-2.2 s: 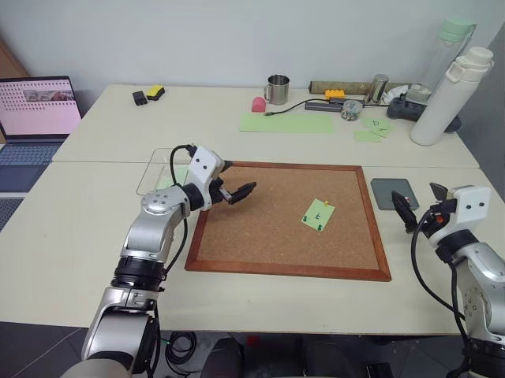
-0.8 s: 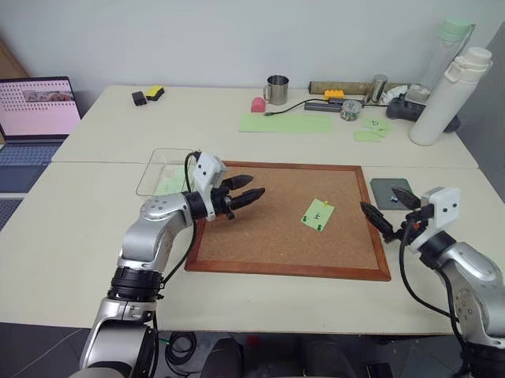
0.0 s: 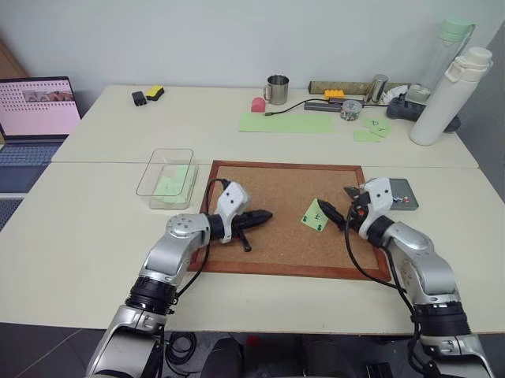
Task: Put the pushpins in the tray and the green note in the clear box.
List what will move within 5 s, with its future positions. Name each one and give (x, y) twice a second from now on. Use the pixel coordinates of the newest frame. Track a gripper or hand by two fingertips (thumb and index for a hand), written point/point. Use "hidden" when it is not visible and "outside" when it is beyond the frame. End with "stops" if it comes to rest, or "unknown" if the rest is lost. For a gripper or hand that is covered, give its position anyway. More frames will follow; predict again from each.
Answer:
yellow pushpin: hidden (326, 202) (326, 202) hidden hidden hidden hidden (382, 194) stops
right gripper: (317, 200)/(343, 187) (308, 201)/(329, 189) (314, 200)/(323, 195) (320, 195)/(323, 193) (331, 178)/(334, 176) (364, 179)/(367, 176) (383, 180)/(390, 178) (357, 194)/(368, 189) (314, 224)/(322, 214) (308, 229)/(315, 222) (324, 219)/(328, 216)
human hand: outside outside outside (7, 171)/(23, 173) (9, 170)/(25, 172) (22, 161)/(37, 158) (28, 149)/(42, 141) (24, 141)/(36, 133) outside outside outside

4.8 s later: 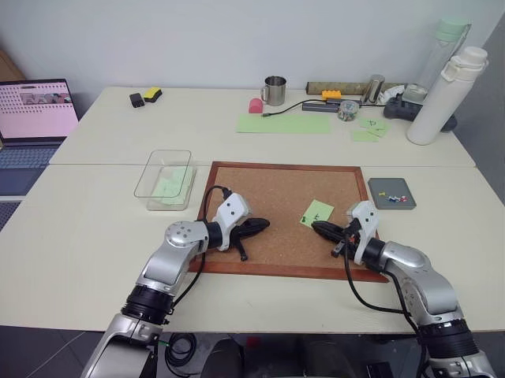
green pushpin: (305, 218) (305, 218) (305, 218) (305, 218) (305, 218) (305, 218) hidden hidden (295, 215) (284, 218) (277, 220)
green note: (318, 215) (316, 215) (315, 214) (314, 214) (314, 214) (314, 214) (314, 214) (325, 188) (304, 195) (291, 196) (284, 198)
left gripper: (270, 223)/(266, 220) (269, 223)/(265, 221) (268, 223)/(264, 221) (267, 224)/(263, 221) (267, 224)/(263, 221) (267, 224)/(263, 221) (267, 224)/(263, 221) (270, 213)/(265, 209) (286, 200)/(283, 198) (293, 198)/(290, 197) (296, 197)/(293, 196)
right gripper: (312, 225)/(314, 223) (342, 209)/(349, 206) (372, 192)/(384, 190) (380, 182)/(395, 178) (332, 204)/(344, 196) (291, 220)/(299, 213) (296, 217)/(299, 214) (306, 198)/(309, 195) (289, 217)/(290, 213) (277, 220)/(280, 216) (274, 216)/(276, 212)

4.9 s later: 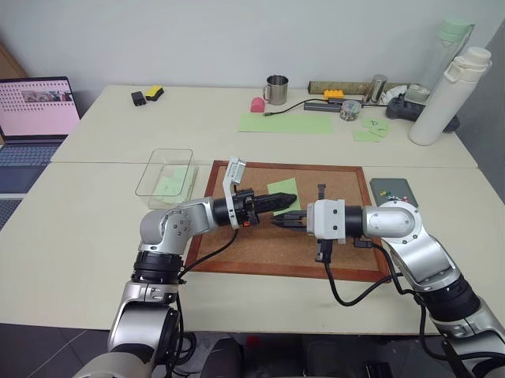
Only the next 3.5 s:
green pushpin: (277, 220) hidden hidden (392, 193) hidden hidden hidden hidden
green note: (284, 197) (283, 202) (328, 202) (327, 210) (290, 173) (240, 177) (190, 180) (170, 182)
left gripper: (297, 197)/(294, 196) (294, 199)/(291, 198) (342, 203)/(339, 202) (340, 211)/(337, 209) (304, 172)/(301, 170) (253, 159)/(237, 158) (201, 147)/(174, 146) (197, 146)/(162, 146)
right gripper: (271, 222)/(273, 218) (288, 194)/(290, 189) (389, 180)/(392, 177) (388, 181)/(396, 180) (365, 169)/(378, 162) (346, 176)/(357, 167) (326, 184)/(337, 171) (326, 184)/(337, 171)

